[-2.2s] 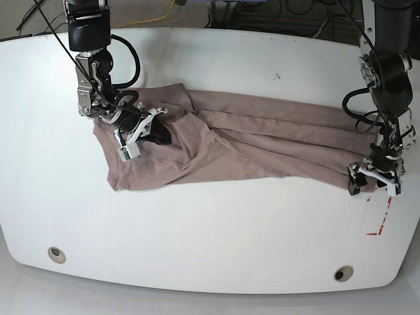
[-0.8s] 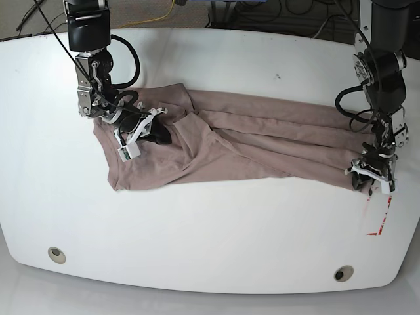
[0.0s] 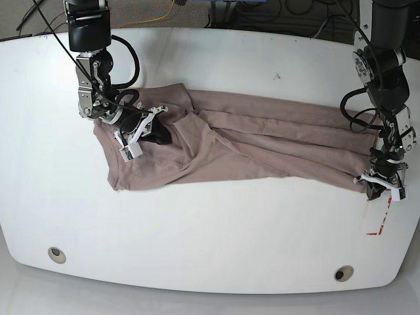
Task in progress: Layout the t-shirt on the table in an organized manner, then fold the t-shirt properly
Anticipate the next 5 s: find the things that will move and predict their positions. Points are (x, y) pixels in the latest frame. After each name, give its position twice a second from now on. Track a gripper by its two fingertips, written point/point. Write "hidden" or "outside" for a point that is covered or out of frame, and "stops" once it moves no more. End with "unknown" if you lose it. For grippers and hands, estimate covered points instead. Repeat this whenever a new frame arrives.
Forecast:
robot's left gripper: (373, 200)/(373, 200) (374, 198)/(374, 198) (397, 191)/(371, 198) (389, 186)/(365, 193) (381, 183)/(358, 190) (368, 189)/(361, 191) (372, 199)/(371, 199) (372, 198)/(371, 198) (374, 195)/(373, 195) (379, 182)/(379, 182) (390, 167)/(390, 167)

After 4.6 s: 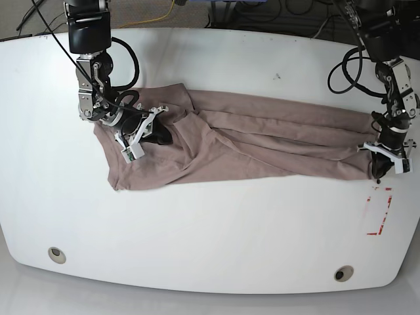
mauve t-shirt: (228, 138) (227, 137) (226, 135) (226, 135) (226, 133) (226, 133) (226, 133) (229, 129) stops
robot's left gripper: (380, 178)/(379, 178) (390, 163)/(389, 163) (400, 153)/(384, 156) (413, 155)/(384, 160) (417, 169)/(387, 174) (414, 168)/(384, 173) (412, 167)/(382, 172) (406, 168)/(376, 172) stops
robot's right gripper: (166, 138)/(166, 138) (166, 138)/(166, 138) (166, 137)/(166, 137) (166, 138)/(166, 138) (179, 142)/(162, 150) (191, 145)/(167, 156) (179, 130)/(154, 138) (173, 125)/(160, 130) (168, 125)/(166, 126) (164, 140)/(163, 141) (141, 140)/(140, 140)

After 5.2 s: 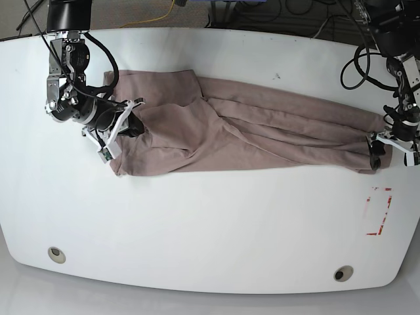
mauve t-shirt: (230, 127) (230, 127) (230, 127) (230, 127) (230, 127) (222, 123) stops
robot's left gripper: (406, 168)/(376, 171) (406, 167)/(376, 171) (406, 167)/(376, 171) (406, 167)/(376, 171) (406, 167)/(376, 171) (406, 167)/(376, 170) (406, 167)/(376, 170) (406, 167)/(376, 170) (406, 167)/(376, 170) (406, 167)/(376, 171) (394, 167)/(364, 169)
robot's right gripper: (140, 133)/(139, 134) (153, 129)/(139, 134) (170, 132)/(150, 141) (163, 132)/(158, 135) (153, 133)/(153, 133) (133, 121)/(132, 121) (133, 114)/(132, 114) (145, 120)/(115, 133) (164, 139)/(134, 153) (162, 133)/(162, 134) (161, 127)/(160, 128)

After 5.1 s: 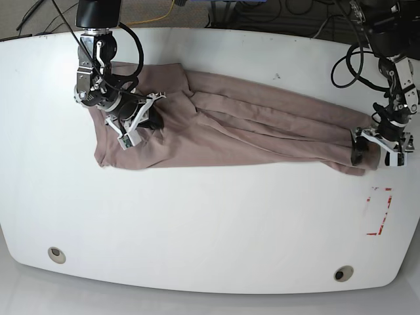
mauve t-shirt: (219, 122) (218, 123) (217, 123) (216, 123) (214, 122) (210, 121) (202, 120) (195, 120) (192, 119) (188, 119) (185, 119)
robot's left gripper: (387, 166)/(357, 167) (377, 158)/(348, 160) (375, 152)/(346, 153) (364, 149)/(355, 149) (352, 152)/(350, 152) (338, 156)/(336, 155) (304, 159)/(302, 159) (263, 145)/(260, 144) (243, 143)/(240, 142) (228, 144)/(225, 142) (214, 138)/(211, 137)

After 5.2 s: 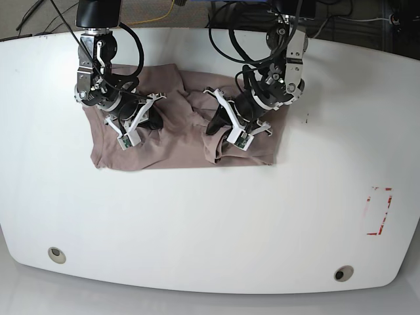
mauve t-shirt: (184, 119) (183, 119) (183, 119) (182, 119) (183, 119) (183, 120) (186, 125) (192, 129) (197, 129) stops
robot's left gripper: (213, 137)/(210, 136) (204, 139)/(183, 123) (214, 171)/(190, 151) (254, 179)/(235, 166) (257, 161)/(256, 161) (265, 157)/(265, 156) (271, 142)/(271, 142) (288, 139)/(287, 139) (293, 140)/(293, 139) stops
robot's right gripper: (160, 128)/(159, 128) (160, 129)/(159, 129) (160, 129)/(159, 129) (160, 129)/(159, 129) (164, 129)/(164, 129) (164, 129)/(164, 129) (166, 141)/(165, 141) (177, 144)/(176, 144) (150, 172)/(133, 175) (123, 166)/(104, 162) (103, 163)/(87, 157)

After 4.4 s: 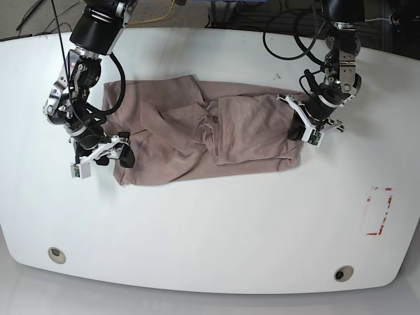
mauve t-shirt: (198, 129) (198, 129) (198, 129) (200, 129) (202, 130) (205, 133) (210, 135) (226, 135) (242, 134) (249, 134) (253, 132)
robot's right gripper: (129, 168)/(108, 166) (105, 165)/(89, 158) (112, 157)/(97, 150) (144, 155)/(127, 151) (150, 148)/(140, 146) (141, 151)/(140, 151) (155, 164)/(154, 164) (203, 161)/(202, 161) (237, 163)/(235, 163) (258, 160)/(257, 160) (285, 152)/(277, 155)

